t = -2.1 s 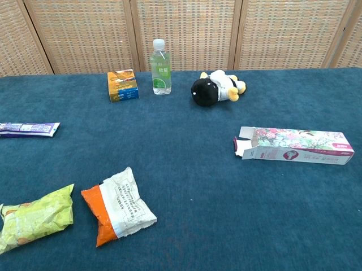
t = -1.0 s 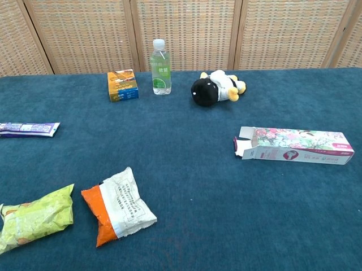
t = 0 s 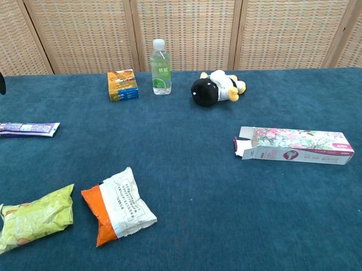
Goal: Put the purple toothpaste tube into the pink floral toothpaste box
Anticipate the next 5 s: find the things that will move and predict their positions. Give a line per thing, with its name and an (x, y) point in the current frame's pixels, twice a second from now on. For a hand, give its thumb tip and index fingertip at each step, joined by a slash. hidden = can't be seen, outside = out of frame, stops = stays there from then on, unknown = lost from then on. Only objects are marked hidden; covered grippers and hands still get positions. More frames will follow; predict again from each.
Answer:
purple toothpaste tube: (25, 130) (25, 130) (25, 130) (27, 129) (32, 127) (36, 113) (39, 94) (41, 81) (40, 75) (39, 75) (36, 77)
left robot hand: (0, 116)/(3, 94) (0, 128)/(7, 109) (3, 134)/(11, 119) (10, 135)/(15, 121) (20, 137)/(12, 124) (28, 122)/(15, 109) (32, 102)/(15, 88) (32, 89)/(11, 73) (30, 82)/(7, 65) (28, 82)/(4, 65) (25, 84)/(2, 67)
right robot hand: outside outside outside outside outside outside outside outside (337, 153)/(311, 101) (318, 159)/(294, 110) (299, 164)/(280, 121)

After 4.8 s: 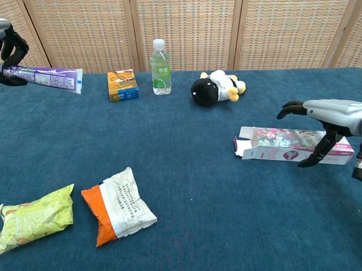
purple toothpaste tube: (38, 76) (34, 78) (37, 78) (55, 74) (86, 70) (105, 78) (111, 93) (129, 108) (136, 116) (146, 114) (152, 116)
pink floral toothpaste box: (299, 146) (299, 146) (306, 150) (290, 138) (272, 133) (261, 132) (255, 131) (253, 134) (251, 136) (250, 137) (247, 135)
left robot hand: (27, 83)/(3, 67) (22, 85)/(0, 68) (26, 85)/(2, 69) (45, 81)/(21, 63) (76, 79)/(51, 57) (94, 86)/(70, 61) (100, 99)/(81, 75) (117, 115)/(100, 91) (126, 122)/(109, 100) (135, 121)/(119, 99) (141, 124)/(124, 102)
right robot hand: (298, 165)/(277, 118) (299, 162)/(284, 126) (305, 160)/(303, 134) (292, 149)/(289, 121) (276, 146)/(271, 116) (265, 146)/(260, 116) (259, 144)/(255, 115) (258, 148)/(253, 118) (257, 148)/(252, 119) (255, 149)/(250, 120) (252, 148)/(248, 118)

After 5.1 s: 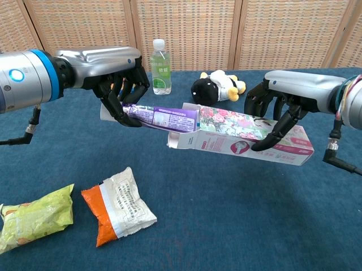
purple toothpaste tube: (153, 117) (167, 106) (181, 91) (202, 80) (216, 68) (236, 55) hidden hidden hidden hidden hidden
pink floral toothpaste box: (246, 135) (243, 127) (240, 114) (245, 96) (250, 80) (265, 68) (297, 46) (326, 77) (348, 135) (354, 164) (355, 183)
left robot hand: (142, 125)/(125, 103) (154, 114)/(137, 91) (165, 98)/(148, 75) (176, 80)/(163, 58) (171, 69)/(182, 46) (164, 41)/(177, 13) (128, 17)/(139, 1) (91, 45)/(101, 20) (46, 83)/(60, 52) (15, 116)/(36, 72) (1, 126)/(20, 75)
right robot hand: (252, 148)/(247, 117) (250, 141)/(247, 111) (245, 127)/(245, 98) (247, 103)/(248, 75) (250, 81)/(254, 60) (265, 66)/(270, 52) (298, 42)/(299, 36) (329, 78)/(331, 62) outside outside outside

